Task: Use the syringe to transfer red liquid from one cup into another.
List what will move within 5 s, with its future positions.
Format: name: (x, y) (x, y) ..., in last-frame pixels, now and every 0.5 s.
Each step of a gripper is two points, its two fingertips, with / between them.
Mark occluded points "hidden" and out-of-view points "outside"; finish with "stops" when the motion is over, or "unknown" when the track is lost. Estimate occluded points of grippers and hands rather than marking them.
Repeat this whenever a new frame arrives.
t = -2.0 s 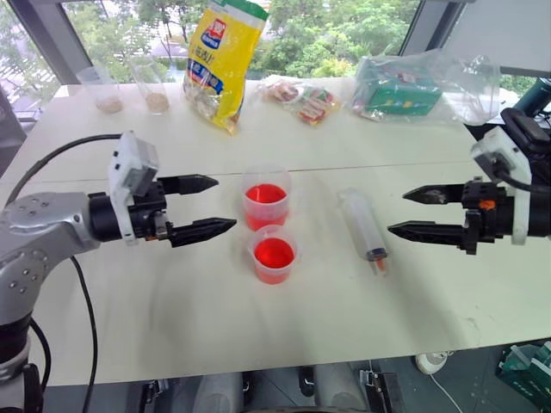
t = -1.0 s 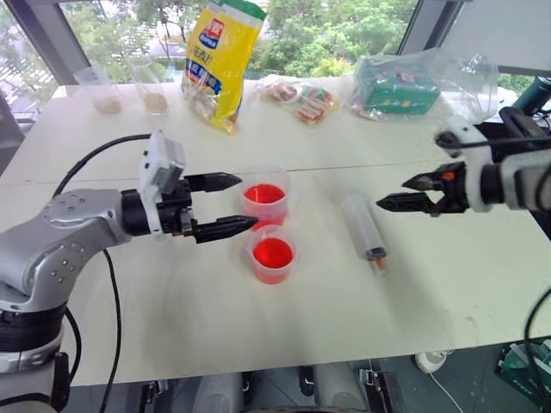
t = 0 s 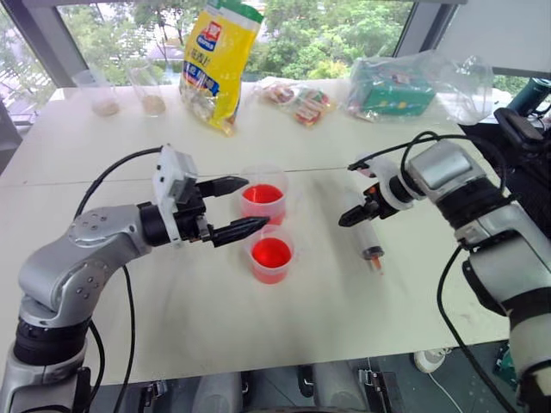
clear plastic syringe: (363, 229) (359, 214) (343, 178) (318, 88) (271, 146) (267, 168) (266, 173) (269, 173) (269, 174) (273, 169) (271, 168)
left gripper: (250, 182)/(270, 219) (243, 173)/(264, 210) (232, 160)/(253, 199) (226, 128)/(246, 163) (231, 119)/(250, 157) (249, 122)/(266, 162) (265, 135)/(282, 174) (272, 133)/(292, 160) (278, 138)/(283, 142) (282, 127)/(287, 132) (281, 124)/(286, 128)
right gripper: (343, 217)/(338, 224) (339, 200)/(333, 207) (330, 158)/(319, 166) (338, 59)/(296, 75) (282, 127)/(254, 138) (277, 146)/(249, 160) (275, 152)/(248, 165) (278, 151)/(252, 167) (277, 153)/(251, 167) (281, 149)/(255, 162) (279, 150)/(253, 163)

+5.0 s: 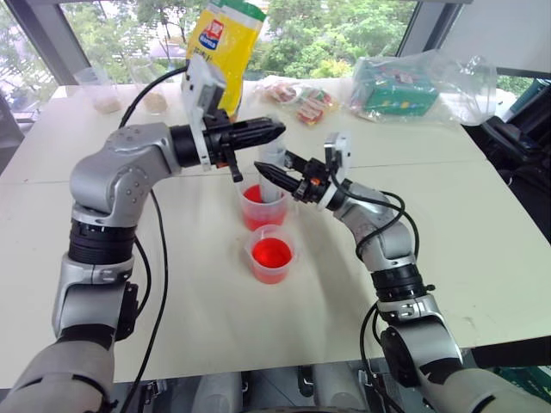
clear plastic syringe: (271, 168) (270, 167) (269, 145) (285, 144) (277, 193) (277, 196) (279, 194) (277, 193) (274, 197) (280, 182) (291, 156)
left gripper: (281, 124)/(286, 128) (279, 121)/(284, 126) (238, 117)/(257, 145) (217, 108)/(241, 140) (228, 105)/(249, 137) (250, 110)/(266, 143) (276, 120)/(280, 142) (275, 128)/(275, 140) (269, 135)/(270, 146) (257, 138)/(262, 154) (240, 139)/(251, 164)
right gripper: (279, 150)/(253, 163) (278, 151)/(252, 164) (277, 129)/(250, 144) (296, 131)/(263, 150) (286, 174)/(258, 198) (285, 176)/(257, 199) (287, 174)/(260, 197) (285, 171)/(258, 193) (282, 170)/(255, 191) (289, 153)/(261, 173) (302, 127)/(272, 142)

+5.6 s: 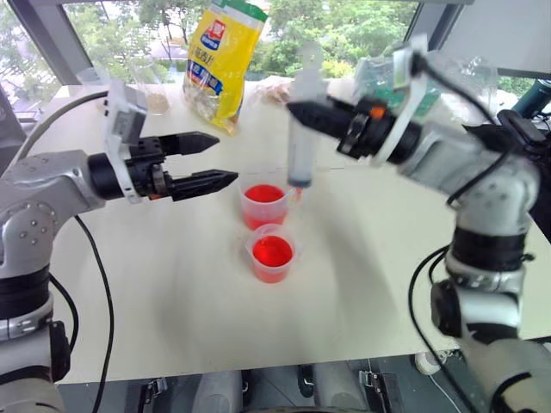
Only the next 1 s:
clear plastic syringe: (305, 124) (345, 166) (364, 208)
left gripper: (220, 140)/(238, 175) (225, 158)/(244, 194) (229, 174)/(247, 212)
right gripper: (317, 95)/(286, 105) (339, 141)/(325, 147) (349, 184)/(341, 190)

